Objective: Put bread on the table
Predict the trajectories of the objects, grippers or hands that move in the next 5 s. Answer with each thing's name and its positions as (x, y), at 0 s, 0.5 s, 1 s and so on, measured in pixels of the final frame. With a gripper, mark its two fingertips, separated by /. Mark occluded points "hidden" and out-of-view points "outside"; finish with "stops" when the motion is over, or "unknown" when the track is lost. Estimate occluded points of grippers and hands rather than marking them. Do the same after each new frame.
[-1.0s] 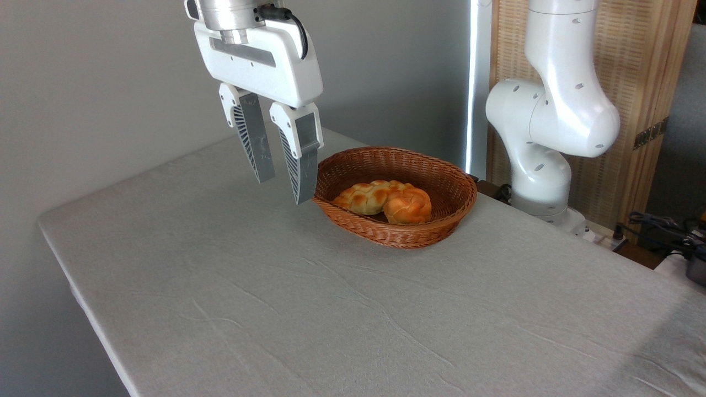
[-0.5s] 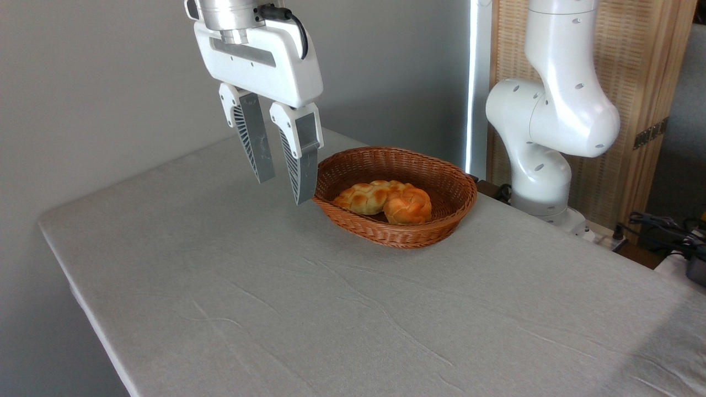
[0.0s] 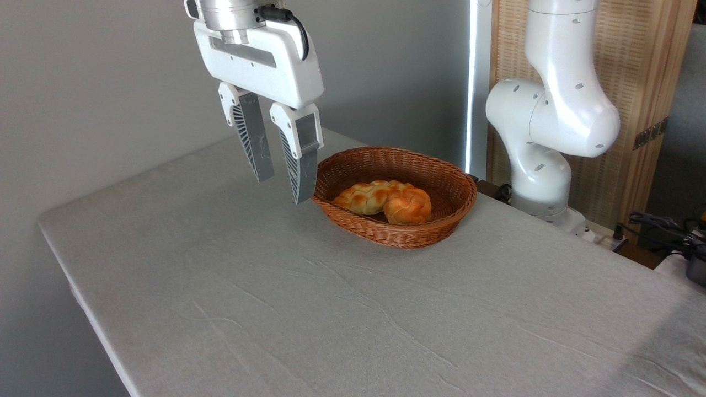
round orange bread roll: (407, 206) (407, 206) (408, 206) (409, 207) (404, 208) (403, 208) (403, 208) (369, 194) (283, 194) (231, 238) (223, 248)
white robot gripper with gray fingers: (266, 180)/(303, 202) (286, 173)/(321, 195) (356, 174)/(386, 193) (411, 196)/(443, 215) (400, 199)/(430, 220) (399, 203)/(423, 224) (401, 206)/(417, 222) (369, 192)/(381, 206) (284, 191)/(293, 207) (231, 235)/(238, 251) (224, 235)/(236, 255)

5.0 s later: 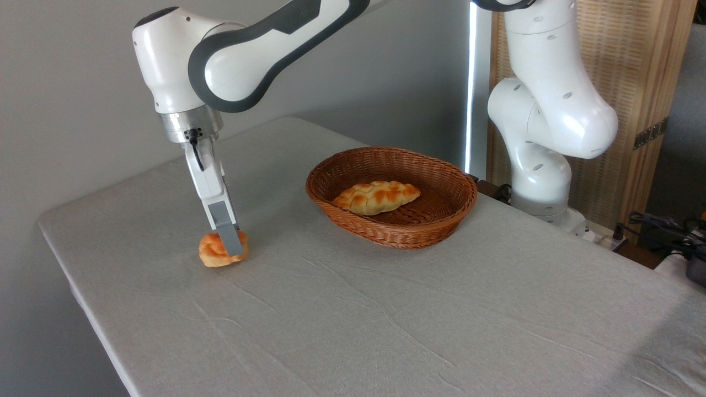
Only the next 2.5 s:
white robot gripper with gray fingers: (224, 235)/(236, 255) (205, 207)/(224, 234) (254, 181)/(293, 207) (258, 177)/(295, 202) (263, 178)/(300, 203) (267, 182)/(304, 206)

